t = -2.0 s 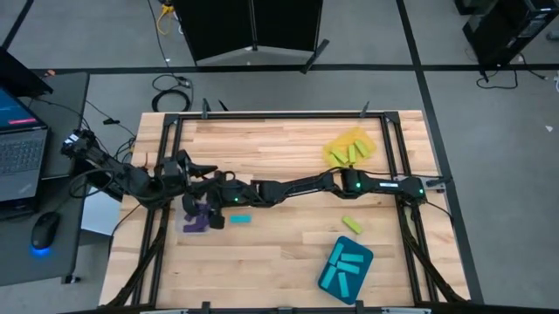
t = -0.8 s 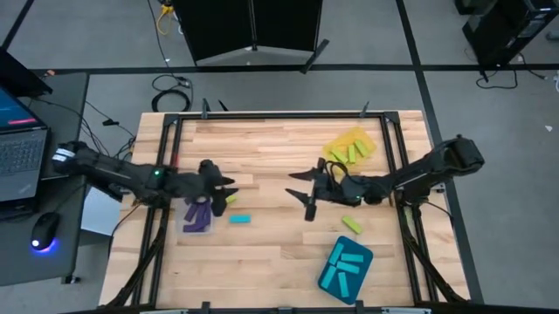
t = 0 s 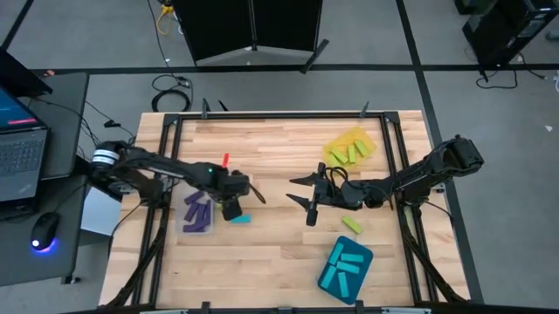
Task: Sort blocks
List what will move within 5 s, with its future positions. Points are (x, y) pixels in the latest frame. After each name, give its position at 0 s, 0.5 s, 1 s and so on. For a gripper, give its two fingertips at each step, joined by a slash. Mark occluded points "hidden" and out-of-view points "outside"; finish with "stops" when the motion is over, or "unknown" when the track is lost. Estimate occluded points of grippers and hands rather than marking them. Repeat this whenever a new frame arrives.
lime green block: hidden (226, 201) (226, 201) hidden hidden (338, 147) (340, 149) stops
robot's left gripper: (233, 192)/(236, 202) (229, 193)/(231, 203) (230, 196)/(231, 201) (290, 164)/(292, 169) (342, 143)/(344, 147) (342, 142)/(348, 154) (307, 143)/(308, 145) (242, 165)/(242, 167) (220, 168)/(220, 171) (214, 167)/(214, 171) (214, 169)/(214, 172)
robot's right gripper: (286, 194)/(290, 181) (286, 194)/(289, 181) (286, 194)/(289, 181) (314, 186)/(319, 171) (327, 189)/(331, 174) (329, 192)/(333, 177) (324, 193)/(329, 178) (261, 217)/(262, 203) (240, 234)/(240, 218) (244, 226)/(245, 213) (246, 219)/(246, 213)

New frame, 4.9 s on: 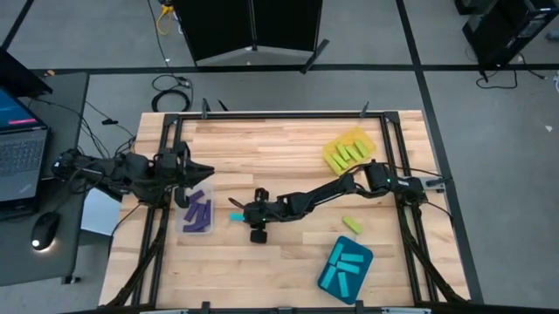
teal block: (240, 217) (271, 227) (345, 250) (341, 258) stops
robot's left gripper: (214, 169)/(215, 172) (214, 169)/(214, 172) (215, 170)/(215, 173) (215, 171)/(215, 174) (212, 172)/(212, 172) (209, 178)/(209, 178) (216, 190)/(216, 190) (219, 186)/(219, 186) (219, 179)/(219, 181) (211, 156)/(211, 157) (210, 155)/(211, 156)
robot's right gripper: (245, 220)/(246, 214) (275, 228)/(273, 221) (351, 256)/(351, 249) (351, 262)/(352, 245) (326, 235)/(326, 235) (338, 209)/(338, 209) (349, 201)/(349, 201) (353, 197)/(353, 197) stops

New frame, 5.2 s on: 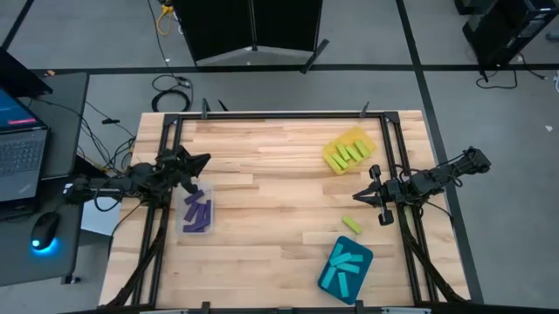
lime green block: (352, 225) (352, 225) (352, 225) (352, 225) (352, 225) (352, 225) (352, 225) (352, 225) (352, 224) (353, 223) (355, 208)
robot's left gripper: (210, 155)/(211, 156) (209, 154)/(210, 155) (214, 160)/(214, 161) (286, 172)/(286, 174) (325, 181)/(325, 183) (340, 191)/(339, 199) (347, 209)/(343, 218) (349, 209)/(345, 218) (349, 216)/(345, 225) (349, 217)/(345, 226) (351, 212)/(349, 218)
robot's right gripper: (353, 198)/(353, 196) (353, 198)/(353, 196) (353, 198)/(353, 196) (353, 198)/(352, 196) (379, 158)/(379, 156) (390, 144)/(390, 141) (377, 144)/(377, 142) (376, 137)/(376, 135) stops

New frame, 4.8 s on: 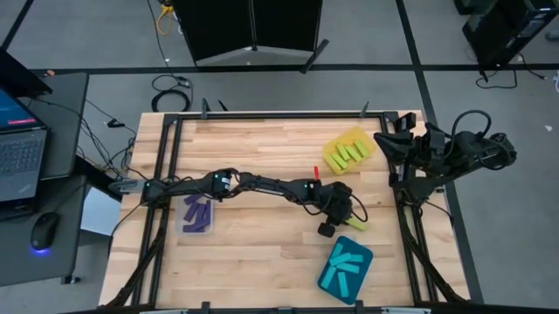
lime green block: (355, 223) (356, 184) (349, 154) (349, 156) stops
robot's left gripper: (351, 217)/(349, 223) (360, 182)/(359, 188) (342, 149)/(346, 160) (349, 145)/(351, 151) (352, 160)/(352, 160) (271, 169)/(271, 169) (230, 174)/(230, 174) (225, 179)/(225, 179) (218, 178)/(218, 178) stops
robot's right gripper: (372, 138)/(373, 136) (373, 138)/(373, 135) (370, 139)/(371, 137) (364, 155)/(364, 153) (362, 174)/(362, 174) (345, 193)/(345, 193) (345, 200)/(345, 200) (351, 200)/(351, 200) stops

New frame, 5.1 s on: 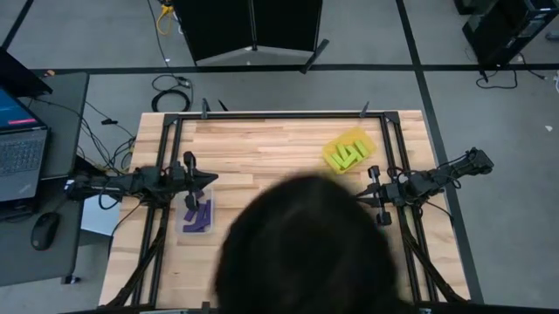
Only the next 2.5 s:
robot's left gripper: (218, 176)/(218, 177) (218, 176)/(218, 177) (218, 176)/(218, 177) (162, 245)/(161, 246) stops
robot's right gripper: (352, 200)/(351, 198) (353, 181)/(353, 179) (352, 190)/(352, 188) stops

